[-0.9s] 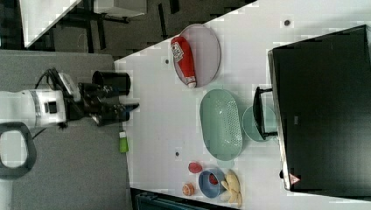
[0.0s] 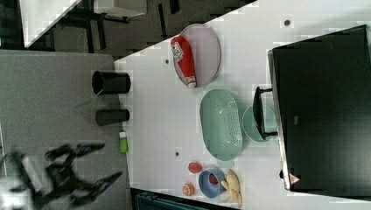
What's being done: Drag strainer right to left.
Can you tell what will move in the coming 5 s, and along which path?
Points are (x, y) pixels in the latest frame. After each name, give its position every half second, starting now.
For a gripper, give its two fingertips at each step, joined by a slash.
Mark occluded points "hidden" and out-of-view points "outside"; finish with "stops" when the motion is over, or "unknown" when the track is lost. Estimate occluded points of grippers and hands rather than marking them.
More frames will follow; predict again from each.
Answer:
green oval strainer: (221, 125) (221, 125) (221, 125) (221, 127) (219, 130) (214, 130) (202, 129) (186, 127) (173, 127) (167, 128) (160, 129)
black robot gripper: (106, 145)/(122, 172) (187, 123)/(194, 148) (202, 111)/(208, 135) (216, 113)/(221, 134) (220, 117)/(224, 137) (214, 119)/(217, 138) (201, 119)/(203, 138) (184, 117)/(186, 137) (171, 117)/(173, 136) (165, 117)/(166, 136) (159, 117)/(160, 135)

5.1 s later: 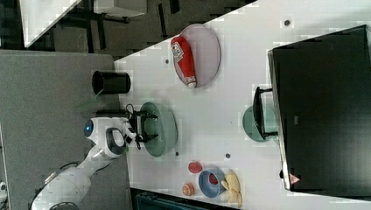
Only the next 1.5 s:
black robot gripper: (158, 117)/(158, 135) (142, 112)/(144, 131) (126, 107)/(130, 127) (112, 103)/(118, 123)

